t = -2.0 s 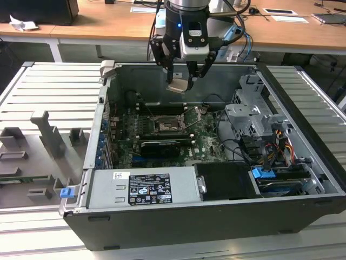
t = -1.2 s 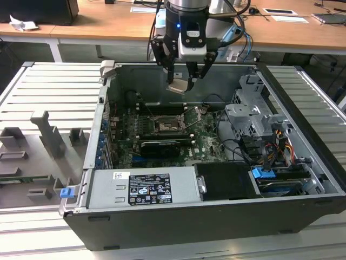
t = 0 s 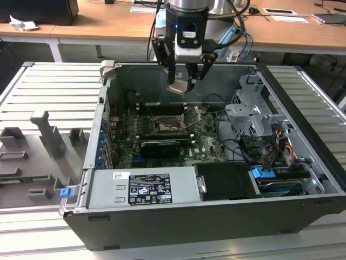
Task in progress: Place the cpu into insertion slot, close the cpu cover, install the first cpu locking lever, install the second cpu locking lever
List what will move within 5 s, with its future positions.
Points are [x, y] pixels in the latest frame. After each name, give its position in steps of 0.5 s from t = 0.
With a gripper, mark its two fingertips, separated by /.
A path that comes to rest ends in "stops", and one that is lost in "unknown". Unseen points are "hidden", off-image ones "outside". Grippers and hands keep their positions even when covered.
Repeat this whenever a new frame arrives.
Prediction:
gripper: [188, 92]/[172, 85] [188, 92]/[173, 85] [189, 93]/[174, 85] [189, 94]/[175, 85] [189, 94]/[175, 86] [188, 95]/[176, 86] [188, 96]/[176, 86] [188, 96]/[177, 87] stops

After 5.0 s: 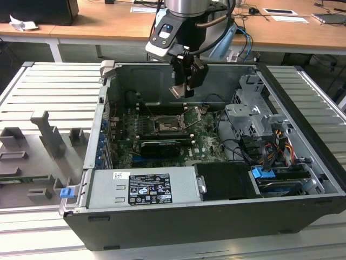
silver square CPU: [181, 91] [181, 92] [181, 92] [181, 93] [182, 93] [182, 94] [182, 95] [182, 97] [182, 98] stops
gripper: [188, 98]/[179, 88] [187, 99]/[180, 88] [187, 100]/[180, 89] [187, 101]/[181, 89] [187, 101]/[181, 90] [186, 101]/[181, 90] [186, 102]/[182, 91] [186, 105]/[182, 93] [185, 106]/[181, 95] stops

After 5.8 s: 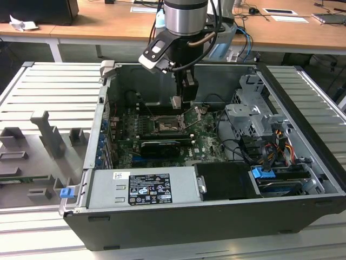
silver square CPU: [181, 102] [181, 103] [181, 103] [181, 104] [181, 105] [180, 106] [180, 107] [180, 108] [180, 108] [179, 109] [177, 111]
gripper: [185, 110]/[181, 99] [185, 111]/[181, 99] [185, 112]/[181, 100] [184, 112]/[181, 101] [184, 113]/[181, 102] [184, 114]/[180, 102] [184, 115]/[180, 103] [184, 115]/[180, 104] [184, 116]/[180, 105] [183, 118]/[180, 106] [182, 119]/[178, 108]

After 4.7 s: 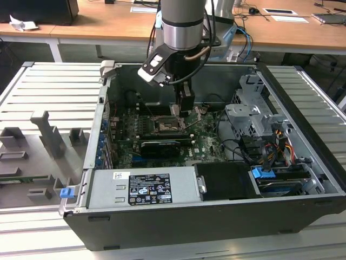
silver square CPU: [179, 110] [176, 112] [174, 114] [174, 116] [174, 118] [174, 119] [173, 118] [172, 119] [171, 120] stops
gripper: [183, 118]/[180, 107] [179, 120]/[176, 108] [177, 123]/[175, 112] [177, 126]/[175, 114] [176, 127]/[174, 115] [176, 127]/[174, 116] [175, 126]/[174, 115] [175, 127]/[173, 116] [172, 127]/[171, 116] stops

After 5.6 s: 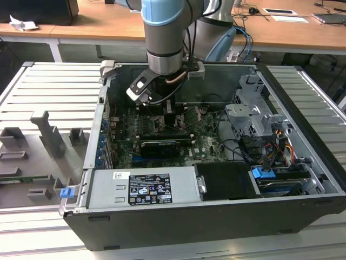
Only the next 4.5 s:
gripper: [169, 130]/[168, 119] [169, 131]/[168, 120] [169, 131]/[168, 120] [170, 131]/[168, 121] [170, 132]/[168, 121] [170, 133]/[168, 120] [170, 132]/[168, 119] [170, 130]/[168, 117] [170, 127]/[169, 118] [169, 123]/[169, 121]

